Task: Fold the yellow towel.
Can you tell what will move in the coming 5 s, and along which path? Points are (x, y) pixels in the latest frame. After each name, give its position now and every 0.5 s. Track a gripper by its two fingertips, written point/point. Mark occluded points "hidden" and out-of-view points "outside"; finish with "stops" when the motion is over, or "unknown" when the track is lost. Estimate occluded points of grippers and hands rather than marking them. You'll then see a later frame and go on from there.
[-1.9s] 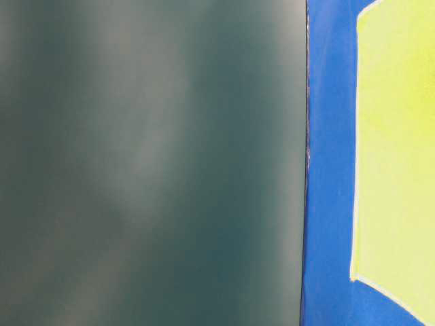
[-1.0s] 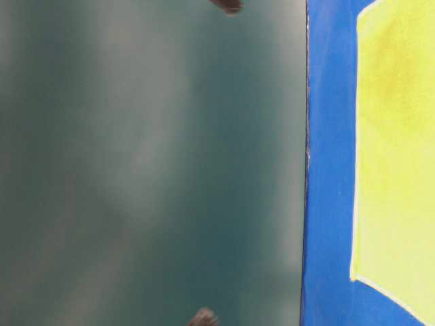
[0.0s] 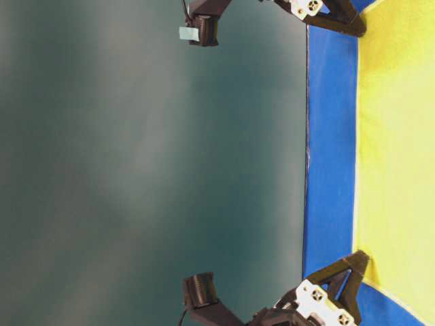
yellow towel: (397, 153) (397, 153) (383, 152) (385, 151) (407, 157) (421, 160) stops
robot's left gripper: (339, 263)/(363, 248) (359, 262)/(363, 260) (319, 261)/(322, 260) (325, 266)/(328, 265) (404, 300)/(410, 303) outside outside outside (359, 279)/(388, 295) (409, 293)/outside (424, 302)/outside
robot's right gripper: (364, 36)/(342, 25) (363, 32)/(354, 28) (317, 27)/(310, 23) (330, 16)/(322, 15) outside outside outside outside outside outside outside

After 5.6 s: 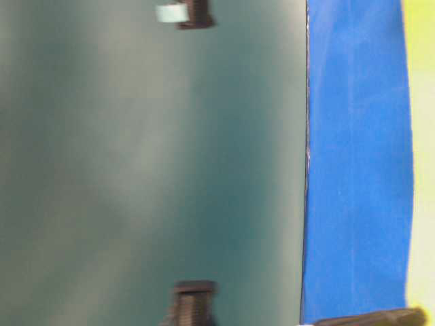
yellow towel: (421, 160) (347, 164) (334, 168) (337, 135) (343, 89) (350, 42) hidden (385, 79) (388, 98) (389, 125) (389, 126)
robot's left gripper: (423, 308)/(429, 311) (267, 306)/(269, 310) (245, 293)/(246, 299) (274, 174)/(280, 180) (273, 77)/(279, 78) outside outside outside outside (418, 114)/outside (258, 228)/(287, 291)
robot's right gripper: outside outside (240, 8)/(237, 6) (206, 89)/(205, 82) (200, 132)/(199, 123) (224, 56)/(221, 50) (259, 47)/(256, 41) (288, 133)/(284, 126) (285, 148)/(280, 140) (292, 158)/(273, 138) (219, 115)/(209, 99)

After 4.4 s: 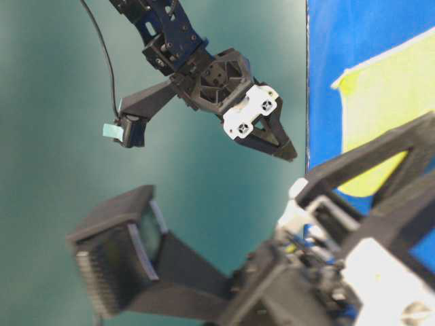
yellow towel: (389, 125) (389, 126) (389, 126) (389, 126) (389, 126) (391, 126) (392, 126) (392, 126) (373, 122) (368, 122) (381, 118)
robot's left gripper: (433, 107)/outside (278, 210)/(314, 268) (172, 286)/outside (181, 298)/outside (208, 243)/(211, 244) (303, 200)/(320, 181) (344, 191)/(354, 181) (351, 180)/(354, 177) (304, 181)/(307, 179) (294, 183)/(296, 181) (334, 188)/(339, 188)
robot's right gripper: (291, 160)/(272, 140) (233, 125)/(220, 108) (153, 26)/(161, 31) (167, 3)/(176, 15) (242, 41)/(236, 31) (330, 85)/(312, 65) (362, 84)/(344, 66) (358, 82)/(350, 75) (307, 83)/(301, 75) (305, 82)/(298, 74) (336, 49)/(326, 45)

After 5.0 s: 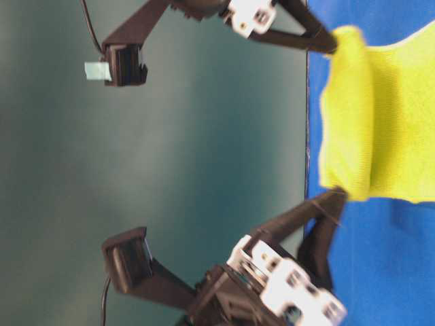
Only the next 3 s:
yellow towel: (381, 118) (415, 105) stops
robot's left gripper: (337, 189)/(342, 189) outside outside outside (355, 264)/outside outside outside
robot's right gripper: (338, 47)/(328, 43) (423, 6)/(404, 8) outside/(422, 14) outside outside outside outside

